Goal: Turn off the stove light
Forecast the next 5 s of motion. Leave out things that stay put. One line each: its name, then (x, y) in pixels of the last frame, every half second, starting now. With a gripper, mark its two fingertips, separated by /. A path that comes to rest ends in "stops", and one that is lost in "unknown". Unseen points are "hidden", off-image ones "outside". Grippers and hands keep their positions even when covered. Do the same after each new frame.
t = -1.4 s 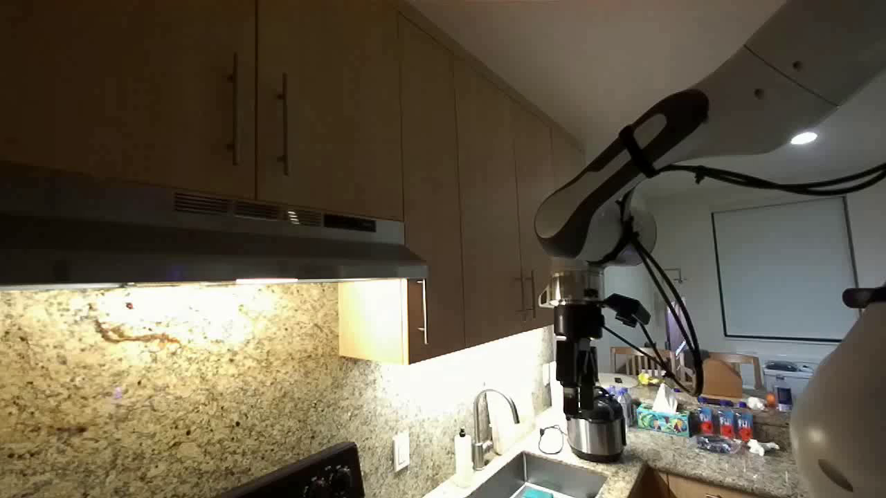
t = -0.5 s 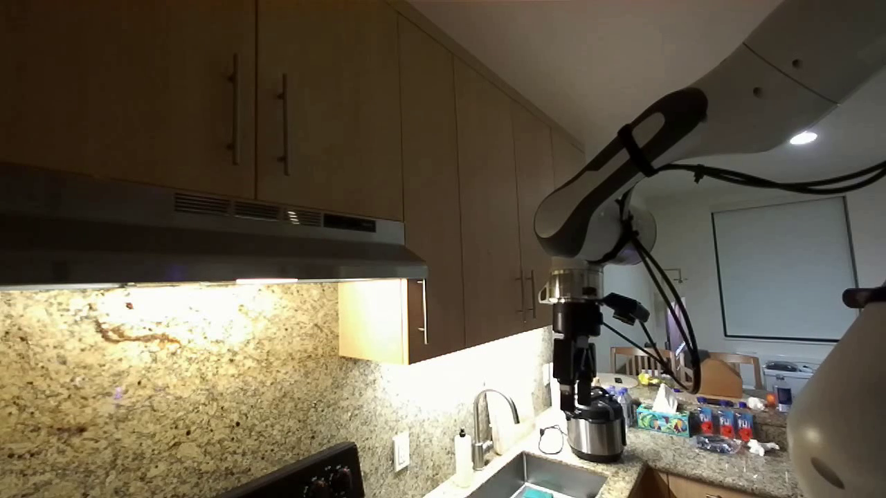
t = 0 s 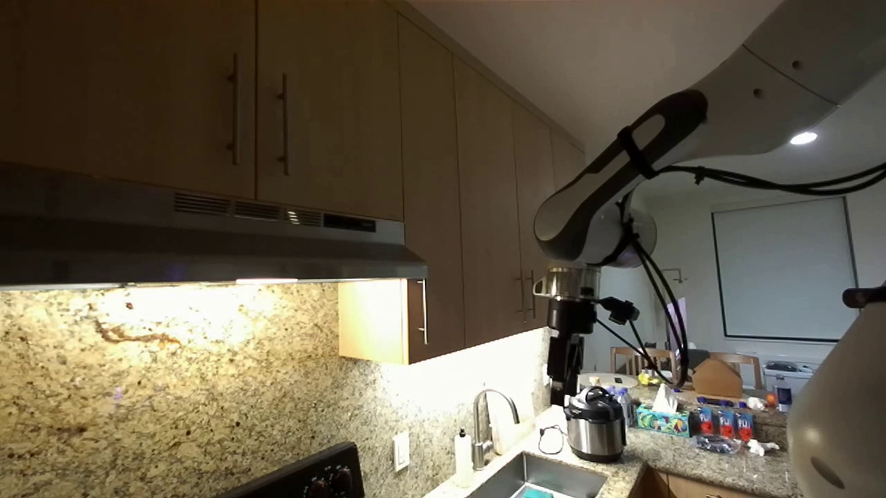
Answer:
gripper: (570, 397)/(558, 406) (491, 345)/(483, 360) (429, 277)/(413, 289) (407, 237)/(387, 248) (381, 229)/(356, 238) (380, 210)/(353, 216) (389, 217)/(362, 223) (387, 218)/(358, 221) (389, 221)/(361, 225) (388, 223)/(360, 227) (382, 225)/(354, 230)

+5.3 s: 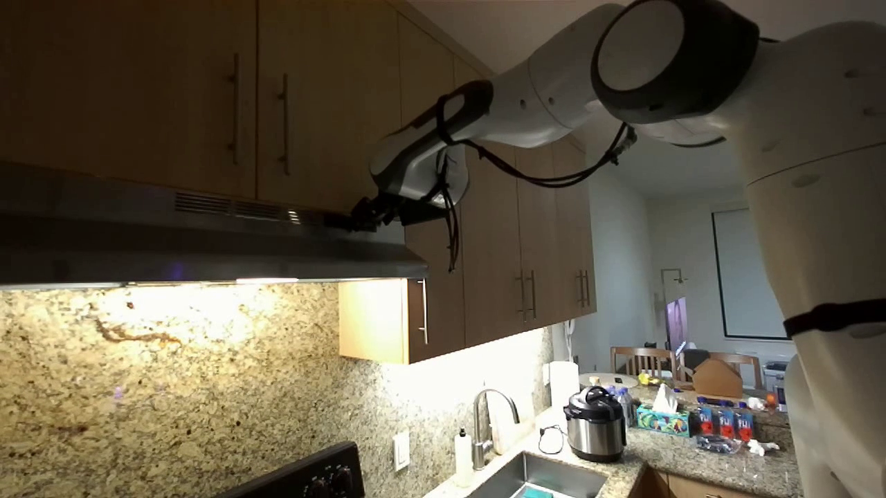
gripper: (383, 223)/(355, 229) (385, 224)/(357, 229) (405, 222)/(376, 225) (403, 223)/(374, 226) (398, 236)/(369, 239) (399, 246)/(370, 249) (418, 253)/(392, 256) (446, 268)/(427, 276) (461, 290)/(448, 299) (462, 296)/(450, 305) (461, 300)/(448, 309)

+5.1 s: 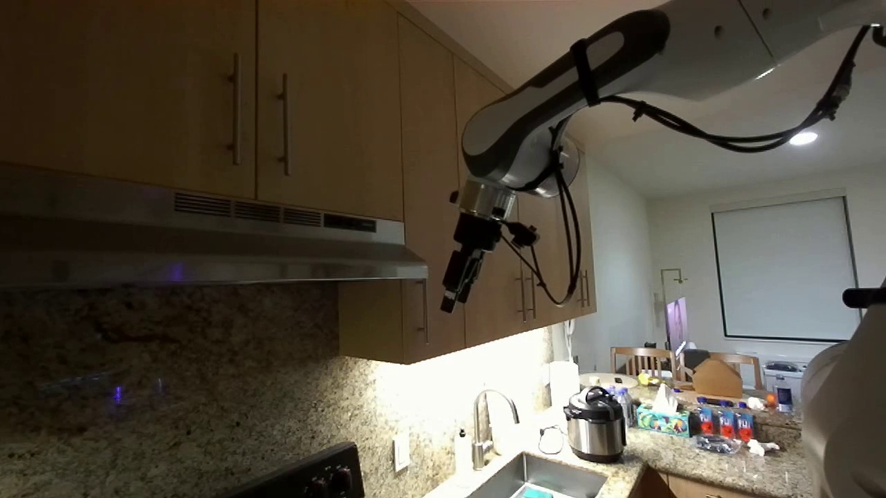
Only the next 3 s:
gripper: (460, 303)/(446, 312) (464, 331)/(442, 339) (482, 355)/(453, 363) (489, 362)/(458, 369) stops

